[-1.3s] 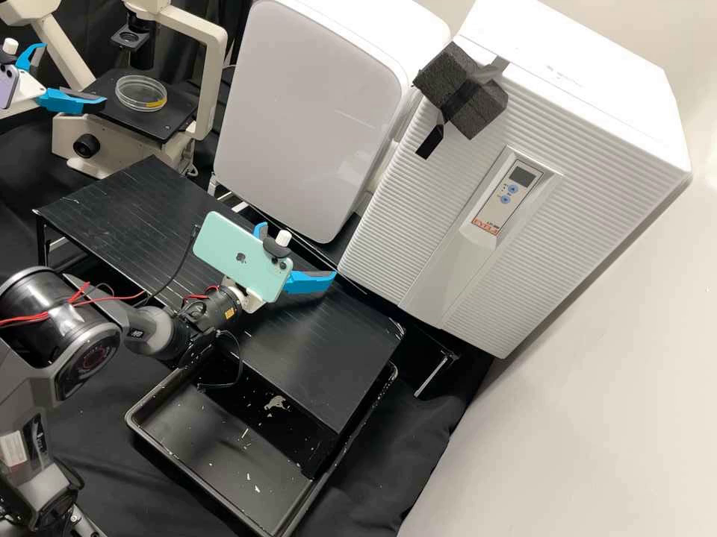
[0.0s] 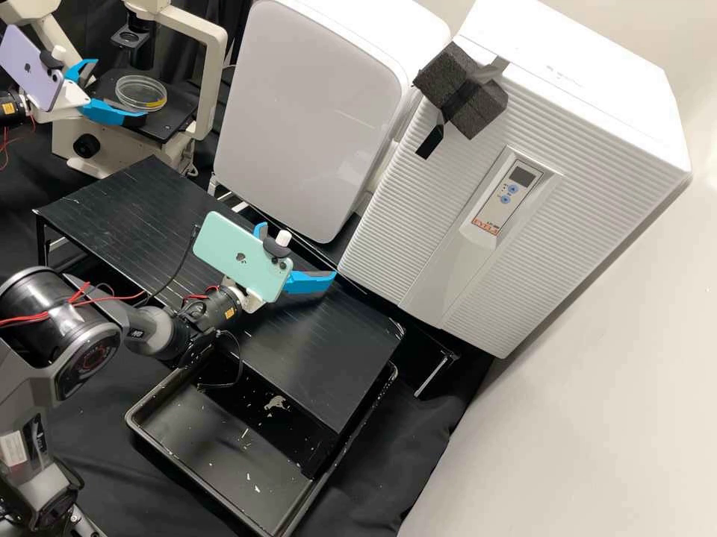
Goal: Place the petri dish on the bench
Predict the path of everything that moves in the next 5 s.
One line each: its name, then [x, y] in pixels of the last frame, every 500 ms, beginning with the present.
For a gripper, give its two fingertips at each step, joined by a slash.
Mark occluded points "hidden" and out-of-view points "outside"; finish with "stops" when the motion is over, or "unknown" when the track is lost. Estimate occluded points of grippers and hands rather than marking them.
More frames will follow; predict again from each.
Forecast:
clear petri dish: [141, 93] [141, 93] [141, 93] [141, 93] [140, 89] [140, 87] [139, 99] [141, 120] [156, 144] [171, 185] [187, 226]
left gripper: [147, 114]/[97, 60] [155, 112]/[107, 64] [158, 110]/[112, 65] [161, 107]/[115, 65] [159, 102]/[121, 66] [157, 98]/[123, 67] [155, 110]/[124, 78] [154, 133]/[128, 97] [164, 158]/[149, 119] [174, 201]/[173, 161] [185, 244]/[197, 202]

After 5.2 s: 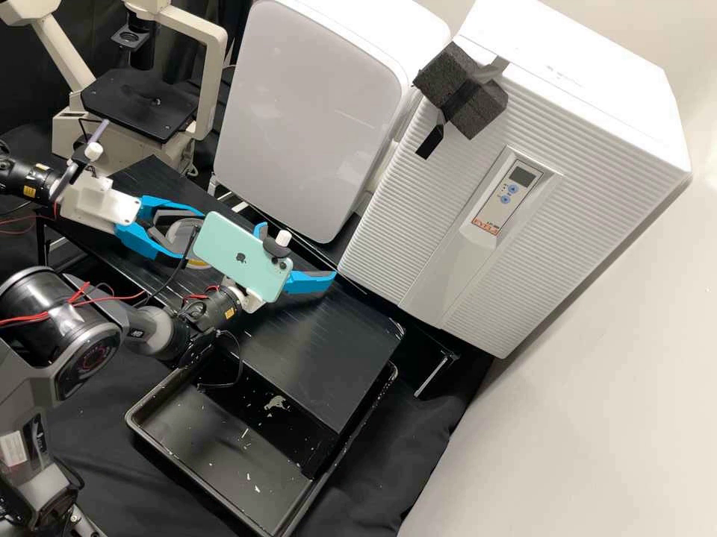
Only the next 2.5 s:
clear petri dish: [193, 243] [199, 249] [204, 255] stops
left gripper: [189, 261]/[206, 219] [197, 269]/[212, 226] [202, 277]/[216, 232] [196, 279]/[214, 226] [175, 249]/[187, 184] [156, 207]/[151, 134]

